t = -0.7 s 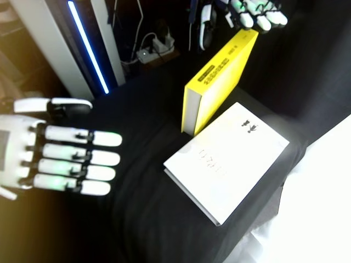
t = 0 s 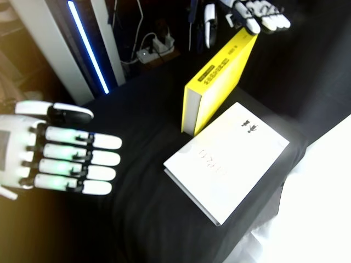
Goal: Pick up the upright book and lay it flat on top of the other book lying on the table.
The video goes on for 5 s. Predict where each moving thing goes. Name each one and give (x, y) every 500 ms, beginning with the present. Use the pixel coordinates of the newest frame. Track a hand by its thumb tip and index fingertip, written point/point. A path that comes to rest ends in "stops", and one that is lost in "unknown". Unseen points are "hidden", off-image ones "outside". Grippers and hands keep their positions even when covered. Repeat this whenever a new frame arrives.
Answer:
yellow book: (217, 82) (214, 83) (208, 77) (200, 63) (198, 75) (185, 92) (187, 93) (191, 96) (197, 100) (213, 126) (220, 127)
left robot hand: (93, 116)/(121, 143) (95, 119)/(124, 142) (99, 116)/(129, 135) (105, 106)/(137, 117) (135, 73)/(162, 63) (156, 85)/(189, 74) (157, 96)/(179, 92) (159, 91)/(183, 83) (162, 82)/(189, 72) (179, 87)/(215, 72) (191, 103)/(222, 96)
right robot hand: (209, 47)/(257, 32) (212, 46)/(246, 48) (213, 38)/(237, 49) (208, 20)/(230, 26) (210, 28)/(230, 38) (192, 43)/(210, 58) (192, 44)/(211, 53) (193, 49)/(218, 34) (193, 53)/(224, 20) (191, 57)/(221, 30) (192, 58)/(221, 34)

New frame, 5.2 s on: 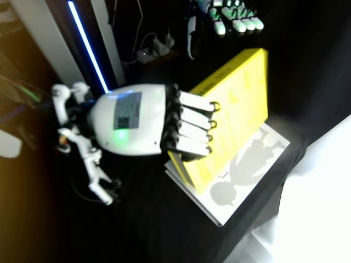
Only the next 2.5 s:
yellow book: (220, 118) (226, 124) (230, 130) (229, 139) (217, 153) (214, 156)
left robot hand: (192, 108)/(218, 107) (197, 117)/(223, 117) (199, 126)/(227, 130) (194, 137)/(230, 151) (166, 136)/(207, 168) (136, 93)/(185, 118)
right robot hand: (192, 59)/(221, 34) (192, 56)/(222, 32) (191, 54)/(223, 30) (192, 55)/(224, 31) (193, 55)/(225, 31) (196, 54)/(229, 31)

